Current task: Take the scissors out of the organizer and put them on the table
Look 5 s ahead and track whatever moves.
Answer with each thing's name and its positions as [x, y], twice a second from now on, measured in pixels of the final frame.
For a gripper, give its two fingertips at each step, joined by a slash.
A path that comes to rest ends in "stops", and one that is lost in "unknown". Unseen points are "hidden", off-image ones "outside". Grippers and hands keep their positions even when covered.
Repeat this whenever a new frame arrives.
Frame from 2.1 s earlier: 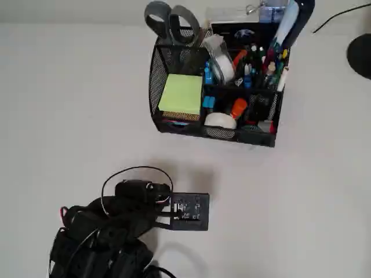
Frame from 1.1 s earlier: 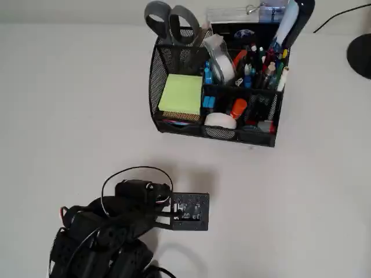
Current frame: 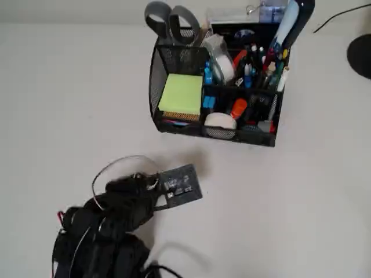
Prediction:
grey-handled scissors: [176, 33] [176, 33] [176, 33] [176, 33] [176, 33] [178, 33] [174, 45] [165, 72] [157, 100] [180, 156] [188, 161]
black robot gripper: [133, 188]/[140, 190] [143, 124]/[148, 132] [152, 61]/[156, 73] [161, 21]/[164, 39] [169, 19]/[171, 40] [174, 26]/[174, 38] [167, 38]/[168, 49] [153, 59]/[155, 76] [139, 80]/[143, 102] [176, 147]/[176, 163] [190, 142]/[191, 174]

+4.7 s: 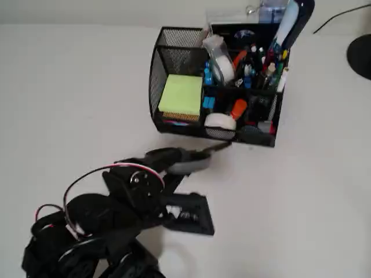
grey-handled scissors: [187, 159] [189, 163] [190, 169] [256, 198] [296, 215] stops
black robot gripper: [185, 153]/[185, 169] [193, 134]/[195, 178] [168, 119]/[199, 174] [176, 139]/[193, 182] [166, 168]/[173, 191] [143, 195]/[149, 200] [140, 199]/[146, 202] stops

